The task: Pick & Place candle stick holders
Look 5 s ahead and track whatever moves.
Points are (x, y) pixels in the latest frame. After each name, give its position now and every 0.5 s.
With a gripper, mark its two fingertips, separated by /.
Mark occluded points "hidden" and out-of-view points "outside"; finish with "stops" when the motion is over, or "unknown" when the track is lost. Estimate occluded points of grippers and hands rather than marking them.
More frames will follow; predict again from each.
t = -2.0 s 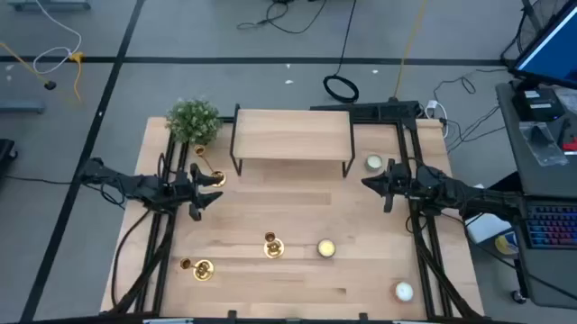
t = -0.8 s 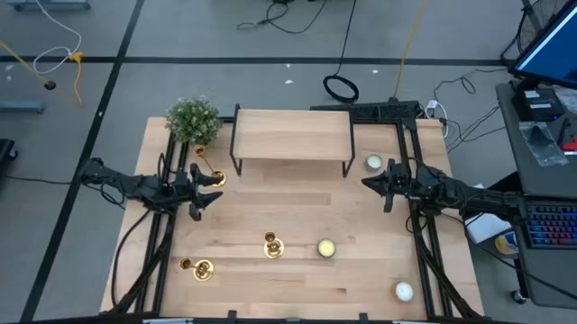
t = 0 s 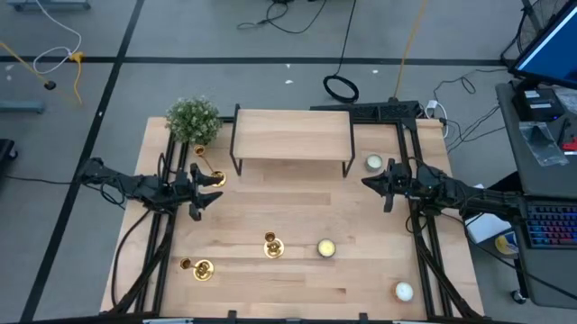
robot's left gripper: (223, 180)/(224, 193) (223, 180)/(224, 193) (220, 174)/(218, 182) (213, 176)/(206, 181) (212, 163)/(215, 172) (194, 167)/(203, 178) (197, 172)/(206, 183) (197, 172)/(206, 184) (197, 170)/(207, 180) (198, 162)/(209, 170) (200, 160)/(211, 169)

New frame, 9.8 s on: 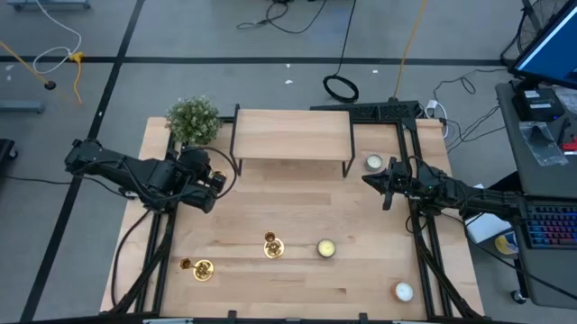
robot's left gripper: (209, 158)/(210, 158) (209, 158)/(209, 158) (207, 156)/(207, 156) (207, 159)/(208, 159) (206, 170)/(207, 170) (201, 168)/(206, 170) (196, 164)/(214, 173) (194, 164)/(215, 177) (187, 150)/(210, 161) (184, 145)/(208, 154) (183, 142)/(208, 149)

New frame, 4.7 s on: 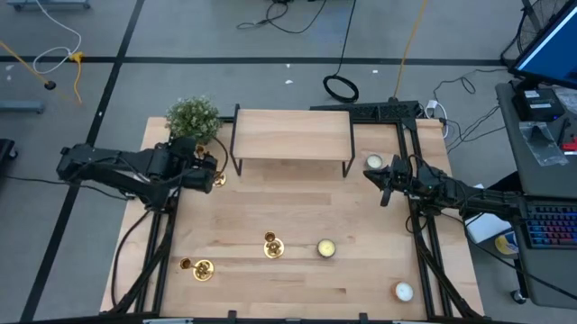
tall gold candlestick holder: (210, 167) (210, 167) (210, 167) (210, 167) (208, 165) (205, 158) (203, 148) (200, 138) (218, 120) (237, 104) (246, 95)
robot's left gripper: (184, 144)/(208, 151) (184, 143)/(208, 150) (187, 146)/(211, 152) (190, 145)/(209, 150) (199, 147)/(205, 149) (203, 145)/(208, 147) (197, 131)/(203, 133) (191, 116)/(197, 118) (207, 96)/(213, 98) (230, 79)/(236, 81) (237, 70)/(243, 72)

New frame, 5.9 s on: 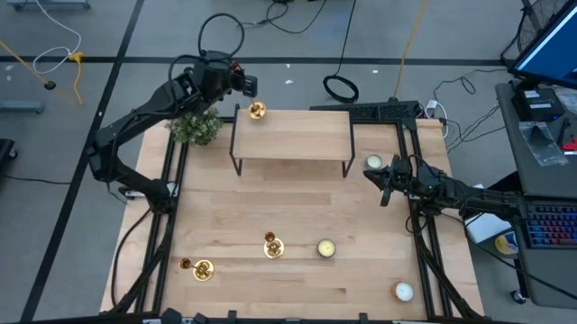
robot's left gripper: (238, 67)/(243, 69) (246, 66)/(252, 69) (246, 70)/(252, 73) (245, 74)/(251, 76) (245, 73)/(251, 75) (244, 72)/(250, 74) (243, 71)/(249, 73) (241, 70)/(251, 74) stops

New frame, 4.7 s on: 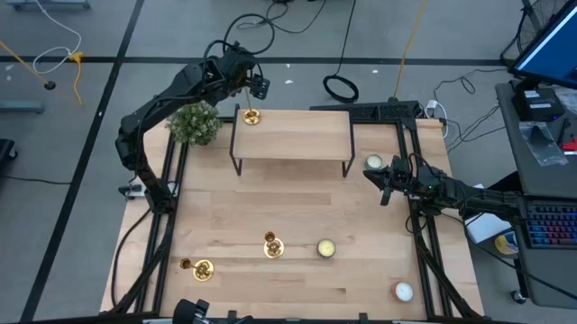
robot's left gripper: (236, 68)/(257, 76) (231, 65)/(252, 72) (228, 56)/(250, 62) (236, 85)/(253, 97) (223, 130)/(238, 142) (222, 172)/(234, 182) (219, 209)/(232, 217) (212, 221)/(226, 227) (207, 230)/(220, 234) (196, 243)/(208, 248) (170, 283)/(188, 285)

